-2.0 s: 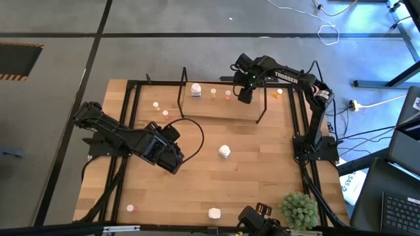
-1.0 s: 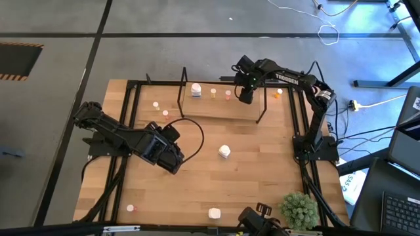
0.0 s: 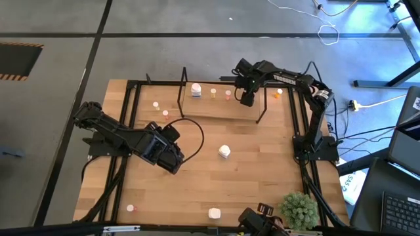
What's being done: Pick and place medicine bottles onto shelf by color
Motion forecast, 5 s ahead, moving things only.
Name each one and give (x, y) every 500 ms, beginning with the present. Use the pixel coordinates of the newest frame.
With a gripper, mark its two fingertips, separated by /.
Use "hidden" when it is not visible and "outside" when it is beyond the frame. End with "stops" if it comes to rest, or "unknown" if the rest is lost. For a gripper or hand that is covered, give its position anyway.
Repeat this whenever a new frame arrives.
robot's left gripper: (169, 133)/(177, 143) (169, 133)/(177, 143) (169, 133)/(177, 143) (166, 136)/(174, 146) (162, 145)/(169, 156) (154, 160)/(161, 171) (151, 163)/(158, 173) (151, 163)/(159, 173) (151, 163)/(159, 173) (154, 160)/(161, 171) (163, 150)/(169, 162)
robot's right gripper: (246, 98)/(248, 92) (244, 94)/(246, 88) (245, 88)/(247, 81) (244, 101)/(246, 93) (243, 135)/(241, 126) (236, 149)/(234, 140) (237, 156)/(235, 147) (234, 153)/(233, 144) (227, 149)/(231, 141) stops

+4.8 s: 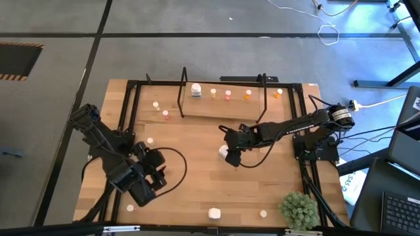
robot's left gripper: (159, 153)/(166, 165) (172, 152)/(175, 165) (173, 153)/(174, 166) (173, 154)/(175, 167) (173, 154)/(175, 167) (173, 154)/(175, 167) (174, 154)/(176, 167) (175, 155)/(177, 168) stops

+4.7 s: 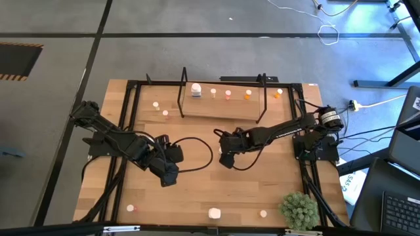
large white medicine bottle: (224, 151) (224, 151) (223, 149) (219, 145) (216, 132) (214, 125) (208, 115) (201, 109) (198, 104) stops
robot's left gripper: (177, 156)/(179, 169) (177, 156)/(179, 169) (177, 156)/(179, 169) (177, 156)/(179, 169) (177, 155)/(179, 169) (182, 143)/(185, 156) (180, 136)/(184, 148) (172, 125)/(177, 137) stops
robot's right gripper: (221, 154)/(227, 143) (222, 152)/(225, 146) (222, 150)/(226, 144) (217, 148)/(220, 141) (214, 134)/(216, 126) (212, 129)/(214, 121) (207, 117)/(208, 109) (200, 112)/(200, 104) (194, 106)/(195, 98) stops

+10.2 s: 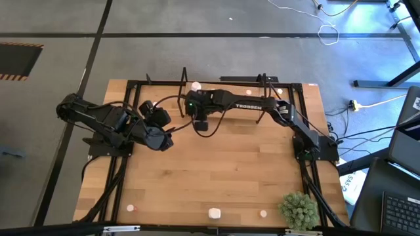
robot's right gripper: (195, 115)/(195, 111) (193, 116)/(193, 116) (194, 111)/(194, 110) (194, 108)/(194, 108) (194, 105)/(194, 105) (196, 109)/(196, 109) (194, 104)/(194, 104) (194, 105)/(194, 105) (195, 105)/(195, 105) (194, 102)/(194, 102) (197, 111)/(197, 110)

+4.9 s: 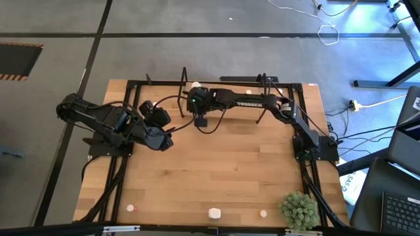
robot's left gripper: (170, 116)/(176, 128) (170, 116)/(176, 128) (170, 116)/(176, 128) (166, 135)/(169, 147) (144, 142)/(151, 152) (139, 147)/(147, 156) (143, 140)/(151, 149) (146, 140)/(154, 148) (147, 137)/(155, 145) stops
robot's right gripper: (195, 109)/(195, 108) (203, 119)/(203, 119) (217, 124)/(217, 124) (227, 135)/(227, 135) (231, 144)/(231, 144) (236, 142)/(236, 141) stops

